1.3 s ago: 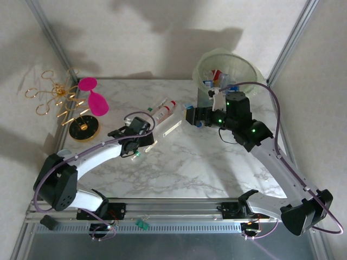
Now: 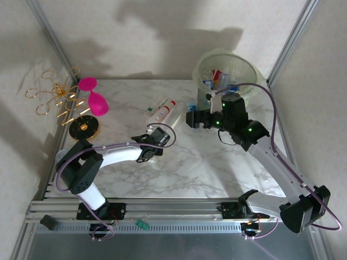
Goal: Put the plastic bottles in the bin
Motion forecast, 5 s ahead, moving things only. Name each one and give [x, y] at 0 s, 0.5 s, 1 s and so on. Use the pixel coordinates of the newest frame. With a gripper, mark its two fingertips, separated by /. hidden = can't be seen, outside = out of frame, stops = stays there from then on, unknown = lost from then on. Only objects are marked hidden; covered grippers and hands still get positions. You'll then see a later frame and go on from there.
square clear bottle with green label: [153, 147] [153, 138] [152, 128] [151, 119] [153, 116] [156, 115] [160, 115] [170, 109] [185, 98] [218, 69] [237, 57]
robot's left gripper: [149, 145]/[158, 146] [146, 152]/[158, 153] [147, 151]/[155, 151] [150, 134]/[157, 135] [155, 130]/[160, 132] [154, 130]/[160, 131] [157, 131]/[163, 133] [157, 131]/[164, 133] [153, 127]/[168, 132] [143, 117]/[160, 123] [141, 124]/[160, 128]
robot's right gripper: [187, 116]/[202, 113] [187, 116]/[202, 113] [187, 115]/[203, 113] [190, 112]/[202, 110] [165, 117]/[175, 113] [147, 113]/[162, 111] [148, 113]/[164, 112] [151, 112]/[160, 112] [158, 111]/[166, 111] [216, 61]/[224, 65] [238, 48]/[248, 52]

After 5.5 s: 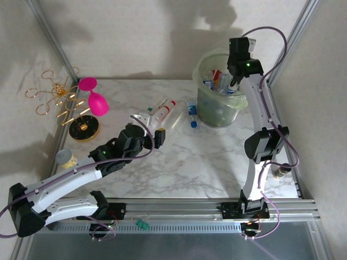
square clear bottle with green label: [237, 71] [237, 74] [236, 77] [237, 83] [238, 86] stops
robot's left gripper: [142, 124]/[162, 129] [143, 124]/[162, 129] [142, 124]/[161, 128] [141, 123]/[160, 127] [140, 123]/[160, 127] [139, 124]/[159, 128] [128, 121]/[148, 121] [126, 125]/[146, 125] stops
robot's right gripper: [238, 62]/[247, 64] [234, 76]/[244, 78] [230, 68]/[246, 72] [239, 63]/[245, 65] [239, 75]/[244, 76] [211, 75]/[219, 75] [177, 113]/[185, 110] [181, 119]/[191, 116] [182, 113]/[195, 110] [183, 113]/[196, 110] [186, 114]/[196, 112]

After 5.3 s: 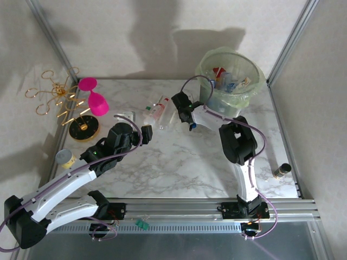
blue-capped bottle: [190, 110] [186, 94] [220, 64] [220, 68] [219, 75] [218, 81] [219, 83] [219, 83] hidden [219, 83] [219, 83]
robot's left gripper: [127, 126]/[147, 126] [127, 124]/[146, 124] [134, 118]/[153, 118] [137, 122]/[155, 124] [136, 122]/[155, 123] [135, 122]/[154, 123] [134, 121]/[153, 122] [143, 115]/[163, 117] [160, 116]/[177, 117] [163, 115]/[178, 118] [164, 118]/[174, 120]
robot's right gripper: [187, 116]/[196, 114] [175, 99]/[186, 96] [219, 61]/[231, 65] [217, 62]/[228, 64] [213, 75]/[226, 77] [219, 68]/[232, 70] [220, 73]/[225, 74] [216, 59]/[227, 62] [200, 96]/[215, 97] [207, 107]/[221, 106] [202, 114]/[214, 114]

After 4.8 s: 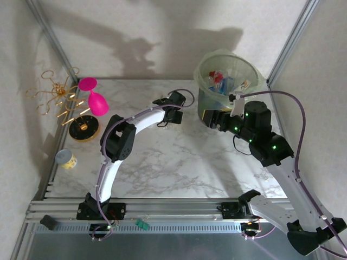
white-capped clear bottle: [171, 114] [172, 114] [176, 105] [191, 119] [191, 121] [199, 125] [201, 102] [201, 94] [215, 77] [234, 60] [234, 67]
robot's left gripper: [164, 116]/[177, 118] [165, 119]/[173, 120] [170, 113]/[180, 115] [184, 132]/[193, 136] [184, 136]/[195, 140] [189, 138]/[200, 142] [190, 115]/[201, 118] [192, 108]/[203, 111] [180, 105]/[201, 115] [162, 116]/[181, 122] [165, 121]/[183, 125]
robot's right gripper: [205, 112]/[218, 112] [202, 113]/[215, 114] [209, 112]/[221, 112] [198, 113]/[207, 115] [196, 111]/[203, 115] [190, 113]/[198, 115] [189, 106]/[199, 110] [190, 98]/[197, 102] [201, 81]/[209, 85] [229, 55]/[239, 60] [230, 67]/[239, 71]

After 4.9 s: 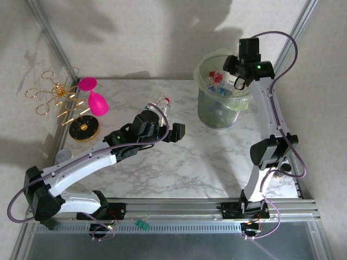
white-capped clear bottle: [234, 66] [233, 69] [233, 73] [232, 75] stops
robot's left gripper: [165, 121]/[183, 125] [165, 122]/[184, 127] [163, 120]/[182, 125] [160, 118]/[179, 122] [157, 116]/[176, 120] [156, 116]/[176, 119] [149, 112]/[168, 112] [145, 106]/[161, 102] [146, 108]/[160, 108] [148, 114]/[160, 115] [153, 119]/[162, 120]
robot's right gripper: [230, 65]/[239, 69] [228, 71]/[239, 76] [224, 71]/[237, 76] [224, 69]/[242, 76] [236, 69]/[243, 72] [233, 71]/[238, 73] [232, 62]/[244, 67] [216, 95]/[230, 97] [213, 98]/[226, 99] [211, 99]/[224, 100] [210, 98]/[222, 100]

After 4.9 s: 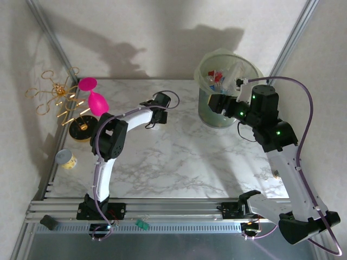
red-capped bottle: [159, 114] [165, 105] [171, 96] [181, 93] [187, 96] [190, 99] [194, 101] [209, 81] [224, 61] [220, 66] [215, 73]
robot's left gripper: [152, 117]/[162, 118] [158, 119]/[165, 120] [168, 104]/[175, 105] [181, 103]/[186, 104] [189, 106]/[193, 109] [191, 110]/[195, 113] [188, 110]/[198, 117] [157, 95]/[175, 101] [162, 107]/[181, 111] stops
robot's right gripper: [210, 98]/[222, 100] [211, 99]/[224, 101] [210, 100]/[222, 101] [196, 95]/[206, 96] [184, 93]/[191, 94] [184, 93]/[187, 93] [189, 94]/[193, 94] [213, 63]/[220, 65] [227, 47]/[233, 52] [217, 57]/[226, 63] [211, 54]/[225, 63]

